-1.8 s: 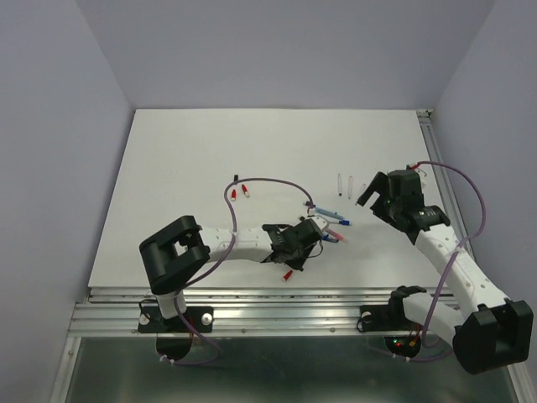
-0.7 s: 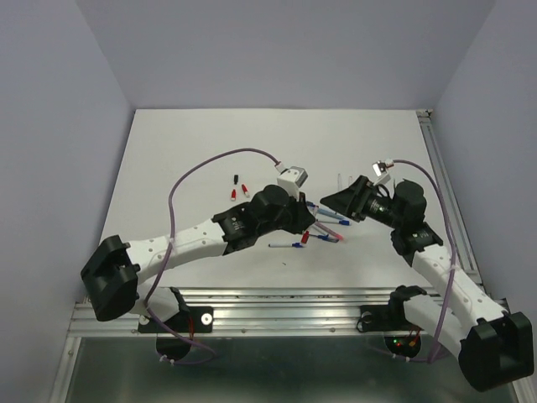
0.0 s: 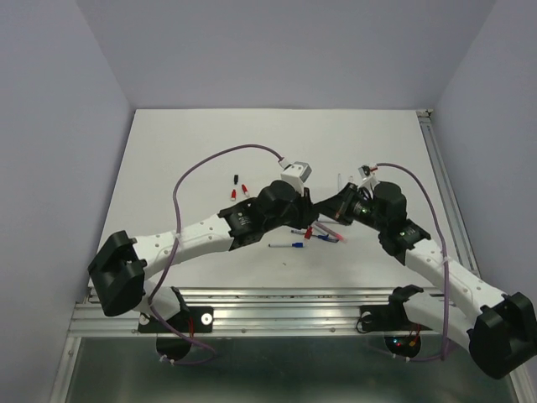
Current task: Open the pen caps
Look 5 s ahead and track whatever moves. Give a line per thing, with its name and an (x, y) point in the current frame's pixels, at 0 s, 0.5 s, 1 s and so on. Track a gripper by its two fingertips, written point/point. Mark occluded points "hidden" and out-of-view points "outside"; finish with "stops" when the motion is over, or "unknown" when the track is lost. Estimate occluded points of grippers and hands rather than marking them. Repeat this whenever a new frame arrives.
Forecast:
white barrel of red marker: (315, 216) (315, 215) (315, 214) (315, 212) (325, 189) (352, 153) (361, 195) (358, 193) (354, 192) stops
red marker cap: (308, 233) hidden hidden hidden hidden hidden hidden hidden hidden (237, 203) hidden
robot's left gripper: (315, 212)/(318, 213) (303, 221)/(320, 229) (309, 225)/(319, 231) (309, 225)/(318, 230) (309, 223)/(311, 223) (286, 261)/(288, 262) (247, 202)/(250, 202) (237, 208)/(240, 208) (232, 205)/(243, 203) (227, 200)/(252, 194) (243, 236)/(269, 228)
robot's right gripper: (313, 207)/(313, 207) (318, 199)/(319, 199) (314, 204)/(315, 204) (311, 202)/(312, 202) (313, 191)/(314, 192) (364, 135)/(366, 136) (372, 185)/(373, 186) (370, 196)/(372, 197) (365, 192)/(369, 195) (361, 177)/(381, 193) (362, 194)/(383, 211)

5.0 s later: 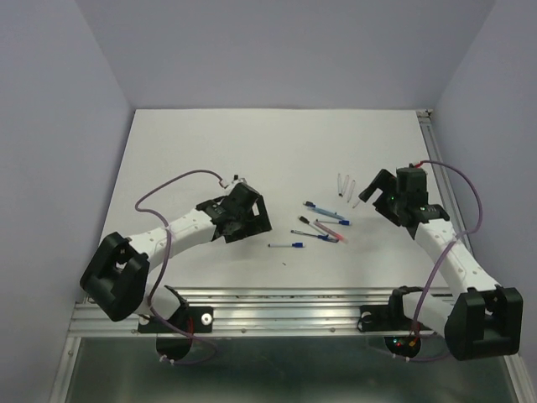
white barrel of blue marker: (282, 246) (282, 246) (282, 246) (282, 246) (281, 246) (283, 240) (285, 229) (283, 220) stops
blue marker cap: (298, 245) (298, 245) (298, 245) (298, 245) (297, 249) (293, 247) (287, 241) hidden hidden (279, 232) hidden
robot's left gripper: (243, 236)/(269, 228) (254, 255)/(279, 244) (228, 241)/(251, 226) (212, 242)/(235, 226) (209, 243)/(231, 227) (208, 240)/(231, 225) (253, 234)/(273, 234) (266, 241)/(287, 245) (283, 238)/(286, 239) (282, 236)/(285, 237) (281, 236)/(283, 236)
robot's right gripper: (362, 194)/(383, 211) (356, 200)/(378, 213) (284, 253)/(303, 235) (267, 246)/(276, 225) (272, 247)/(275, 239) (278, 249)/(278, 248) (289, 212)/(291, 213) (285, 206)/(286, 207) (282, 205)/(283, 205) (276, 203)/(282, 206) (278, 205)/(279, 206)

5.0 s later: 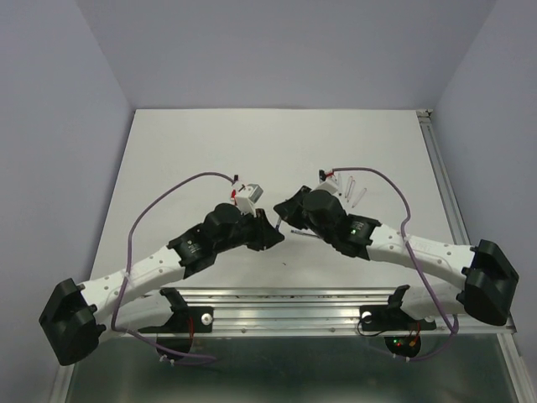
white barrel of blue marker: (279, 219) (326, 210) (372, 201) (366, 207) (358, 203) (353, 200) (353, 200) hidden hidden (353, 200) (353, 200)
blue ballpoint pen: (313, 235) (313, 235) (313, 235) (313, 235) (313, 235) (313, 235) (313, 235) (313, 235) (313, 236) (305, 260) (299, 276)
clear and blue ballpoint cap: hidden hidden (331, 240) (331, 240) (331, 240) (331, 240) (331, 240) (331, 240) (331, 240) (311, 273) (297, 296)
robot's left gripper: (281, 236)/(283, 236) (268, 265)/(270, 265) (253, 217)/(256, 216) (243, 211)/(246, 211) (237, 214)/(249, 210) (233, 212)/(258, 205) (219, 228)/(244, 217) (216, 233)/(240, 222) stops
robot's right gripper: (278, 205)/(279, 206) (352, 149)/(353, 151) (373, 195)/(374, 196) (365, 203)/(366, 204) (359, 195)/(369, 204) (355, 189)/(376, 203) (295, 230)/(316, 218) (283, 239)/(301, 221) (286, 244)/(300, 229) (290, 241)/(292, 239) (290, 238)/(290, 238)

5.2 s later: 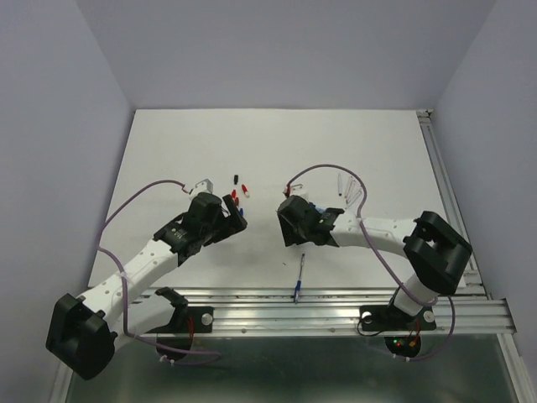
blue ballpoint pen: (300, 276) (300, 276) (300, 275) (300, 243) (295, 232) (295, 230) (313, 214) (355, 181) (369, 193) (362, 199) (357, 199)
clear and blue ballpoint cap: (296, 296) (296, 296) (296, 294) (294, 261) (288, 253) (287, 252) (286, 252) (278, 263) (258, 228) (269, 238) (272, 240)
robot's left gripper: (222, 232)/(245, 222) (225, 233)/(249, 223) (234, 236)/(257, 228) (278, 253)/(296, 260) (291, 257)/(292, 258) (293, 254)/(293, 254) (291, 250)/(292, 251) (281, 260)/(283, 260) (256, 223)/(258, 223) (245, 225)/(259, 223) (240, 218)/(265, 213)
robot's right gripper: (286, 237)/(302, 232) (292, 261)/(308, 261) (303, 259)/(304, 259) (308, 223)/(308, 223) (296, 219)/(296, 219) (291, 223)/(293, 223) (301, 197)/(302, 198) (360, 171)/(361, 172) (374, 187)/(375, 188) (365, 194)/(370, 198) (356, 185)/(378, 200)

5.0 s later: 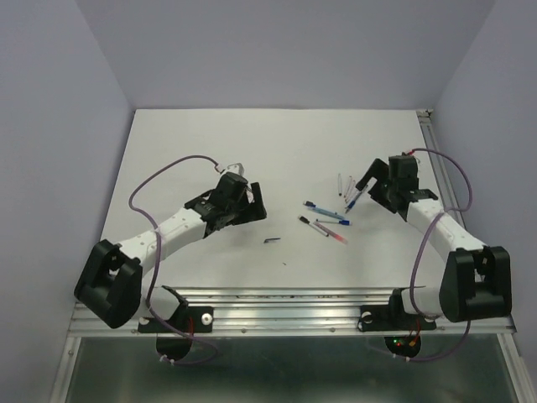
white barrel of black marker: (318, 229) (318, 229) (318, 229) (312, 230) (305, 231) (298, 233) (285, 242) (273, 244) (266, 244) (267, 244) (259, 301)
black marker cap: (304, 220) (304, 220) (304, 220) (301, 219) (297, 218) (293, 218) (276, 227) (264, 229) (261, 228) (262, 228) (238, 175)
robot's left gripper: (240, 218)/(265, 213) (236, 233)/(261, 228) (237, 233)/(261, 227) (237, 233)/(261, 227) (236, 233)/(261, 227) (235, 233)/(260, 227) (245, 227)/(268, 221) (255, 224)/(274, 219) (265, 221)/(266, 221) (264, 219)/(267, 219) (239, 169)/(242, 167)
robot's right gripper: (356, 185)/(378, 200) (300, 226)/(325, 224) (306, 239)/(332, 240) (304, 233)/(330, 233) (301, 232)/(314, 230) (295, 231)/(296, 230) (281, 241)/(282, 241) (266, 241)/(266, 241) (262, 240)/(262, 239) (255, 245)/(256, 245) (248, 297)/(249, 296)

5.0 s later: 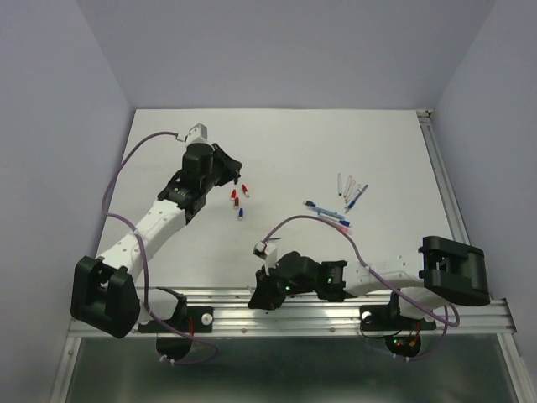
white barrel of black marker: (259, 301) (298, 237) (358, 214) (364, 202) hidden hidden hidden hidden hidden (356, 200) (356, 200)
black marker cap: (238, 175) (242, 202) (247, 227) (253, 225) (253, 225) (253, 225) (253, 225) (253, 225) (253, 225) (253, 225) hidden
pink highlighter pen: (335, 224) hidden (335, 224) (335, 224) (335, 224) (335, 224) (334, 225) (331, 230) (329, 234) (318, 238) (303, 221)
robot's left gripper: (238, 166)/(240, 164) (240, 196)/(243, 195) (245, 223)/(250, 222) (239, 224)/(260, 218) (235, 208)/(260, 201) (233, 213)/(259, 206) (233, 218)/(258, 211) (232, 217)/(257, 210) (231, 218)/(257, 211) (231, 218)/(257, 211) (261, 229)/(283, 231)
robot's right gripper: (248, 301)/(249, 300) (288, 237)/(290, 236) (353, 213)/(354, 214) (362, 203)/(364, 204) (358, 197)/(366, 202) (347, 191)/(372, 203) (319, 224)/(345, 223) (319, 229)/(345, 227) (318, 230)/(343, 227) (315, 240)/(317, 239) (302, 216)/(304, 217)

